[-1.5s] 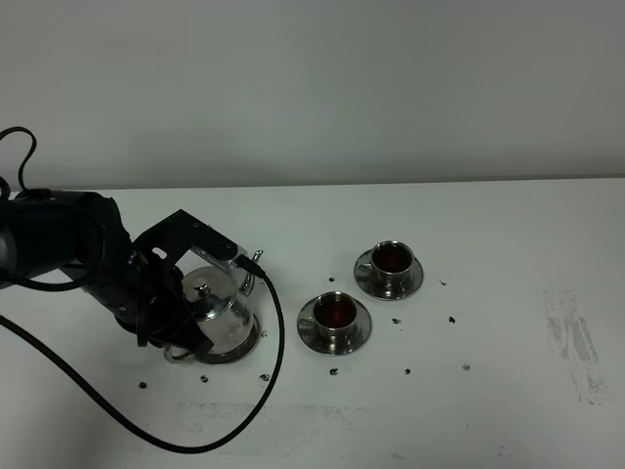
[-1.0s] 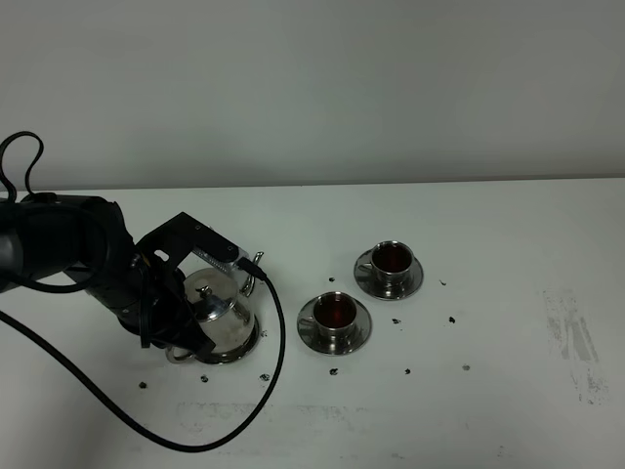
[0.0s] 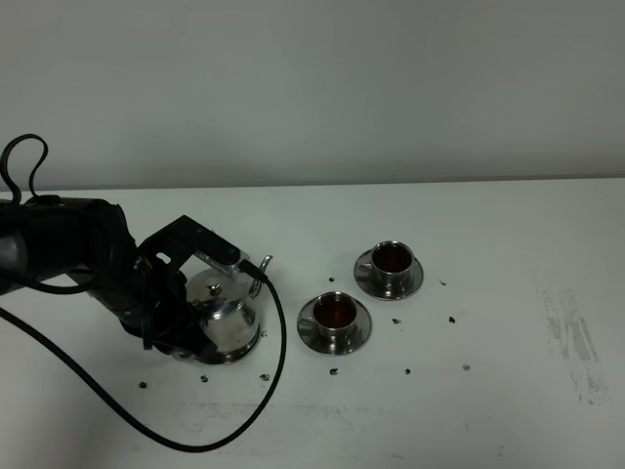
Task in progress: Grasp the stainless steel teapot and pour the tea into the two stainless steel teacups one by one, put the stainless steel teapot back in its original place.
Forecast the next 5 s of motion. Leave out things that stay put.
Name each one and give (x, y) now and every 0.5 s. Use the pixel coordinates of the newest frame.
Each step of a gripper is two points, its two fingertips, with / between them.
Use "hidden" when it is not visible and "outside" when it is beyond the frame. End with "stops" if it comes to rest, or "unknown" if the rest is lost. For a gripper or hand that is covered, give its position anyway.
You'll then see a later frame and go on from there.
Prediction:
black robot gripper: (211, 356)/(200, 330) (199, 327)/(189, 293) (165, 275)/(165, 243) (98, 252)/(72, 215) outside outside outside outside outside outside outside

